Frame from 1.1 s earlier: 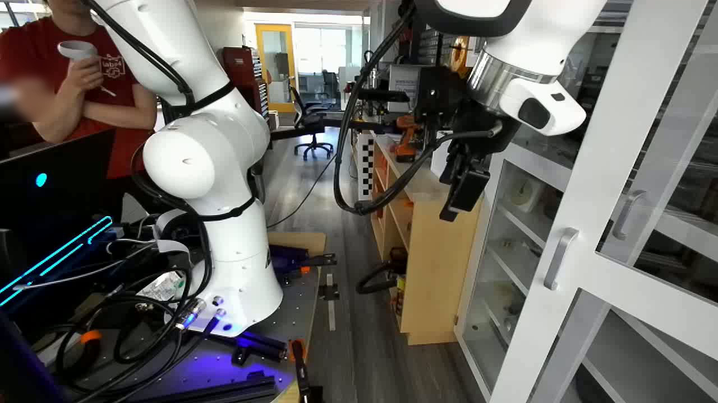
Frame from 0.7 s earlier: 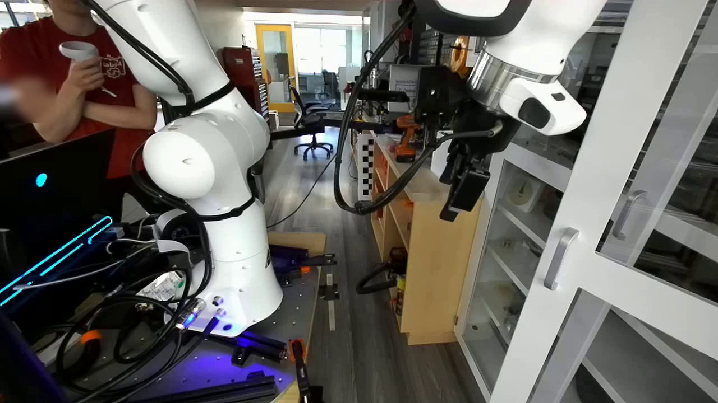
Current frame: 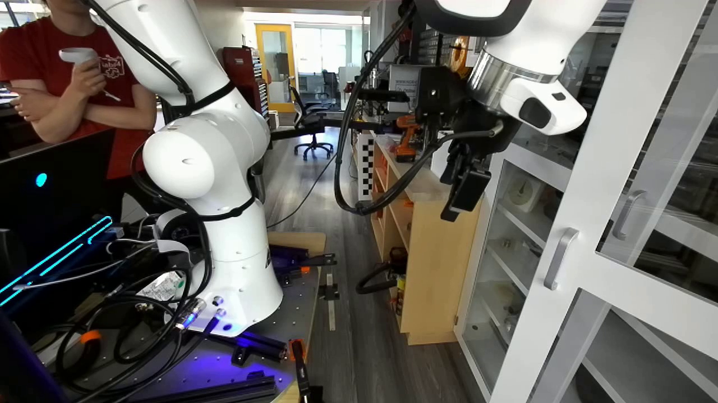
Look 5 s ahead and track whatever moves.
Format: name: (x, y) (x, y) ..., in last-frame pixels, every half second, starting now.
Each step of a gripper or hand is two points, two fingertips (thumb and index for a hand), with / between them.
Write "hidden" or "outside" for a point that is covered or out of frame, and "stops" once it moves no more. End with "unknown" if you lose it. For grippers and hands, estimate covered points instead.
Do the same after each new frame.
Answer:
human hand on the left: (13, 88)/(10, 102) (12, 90)/(11, 102) (11, 92)/(10, 105) (14, 87)/(11, 97) (17, 81)/(11, 88) (19, 78)/(11, 82) stops
human hand on the right: (95, 60)/(100, 68) (90, 64)/(95, 74) (86, 66)/(93, 78) (94, 64)/(101, 75) (102, 62)/(108, 71) (108, 61)/(114, 70) (107, 66)/(114, 77) (114, 70)/(120, 80) (119, 71)/(126, 80) stops
gripper: (448, 219)/(446, 186) (478, 226)/(467, 191) (506, 244)/(483, 208) (521, 257)/(490, 221) (521, 258)/(490, 221) (551, 258)/(511, 224) (565, 262)/(515, 230) (567, 265)/(513, 235) (571, 268)/(516, 239) (570, 264)/(537, 249) (566, 261)/(555, 257)

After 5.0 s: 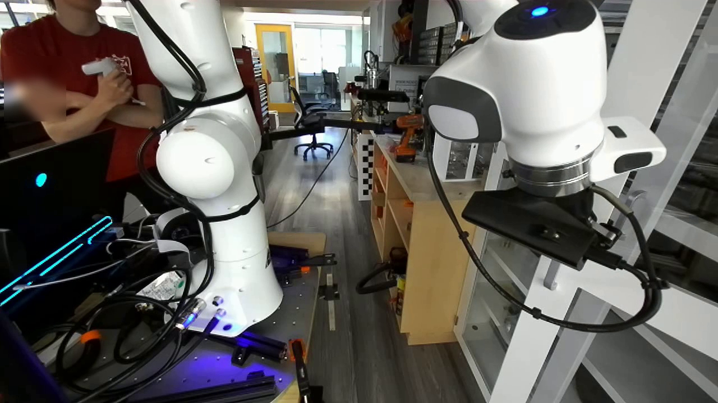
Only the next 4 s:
white-framed glass cabinet door: (642, 237) (644, 237) (653, 241) (663, 252) (673, 264) (681, 272) stops
human hand on the left: (25, 81)/(16, 85) (40, 78)/(30, 82) (69, 77)/(64, 85) (91, 78)/(85, 86) (112, 78)/(104, 87) (118, 77)/(110, 87) (110, 78)/(102, 88) (100, 77)/(91, 88) (92, 76)/(83, 87)
human hand on the right: (118, 69)/(126, 76) (142, 68)/(150, 75) (162, 70)/(169, 77) (179, 72)/(186, 79) (195, 73)/(203, 80) (203, 71)/(210, 78) (197, 63)/(205, 68) (185, 60)/(194, 66) (175, 60)/(183, 69)
gripper: (566, 261)/(555, 257) (568, 259)/(558, 254) (586, 248)/(575, 244) (615, 238)/(605, 234) (646, 232)/(636, 228) (668, 229)/(658, 226) (676, 248)/(645, 238) (677, 257)/(623, 242) (641, 259)/(597, 238)

